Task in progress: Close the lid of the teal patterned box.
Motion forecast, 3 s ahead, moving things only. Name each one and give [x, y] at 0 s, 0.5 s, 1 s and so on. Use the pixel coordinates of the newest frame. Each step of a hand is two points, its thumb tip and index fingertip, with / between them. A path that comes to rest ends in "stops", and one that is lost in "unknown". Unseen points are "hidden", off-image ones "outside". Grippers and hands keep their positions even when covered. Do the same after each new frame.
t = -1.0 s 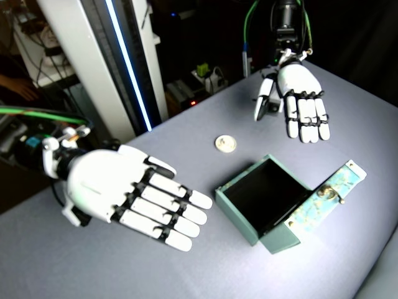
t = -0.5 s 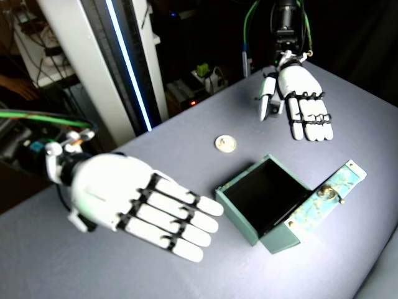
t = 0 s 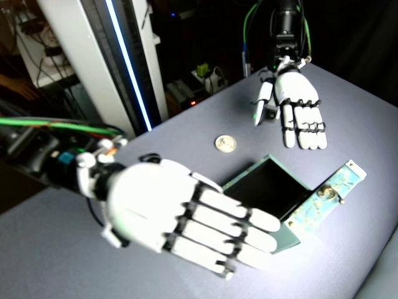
teal patterned box: [284, 202] [284, 202] [283, 202] [279, 196] [273, 193] [269, 192] [268, 194]
left robot hand: [222, 192]/[278, 226] [260, 188]/[331, 226] [276, 185]/[348, 224] [262, 169]/[314, 184] [248, 157]/[299, 169] [219, 143]/[272, 156] [181, 128]/[238, 145]
right robot hand: [256, 125]/[290, 146] [254, 133]/[284, 156] [252, 139]/[279, 164] [251, 141]/[278, 167] [250, 138]/[278, 161] [252, 126]/[279, 147] [256, 108]/[280, 128]

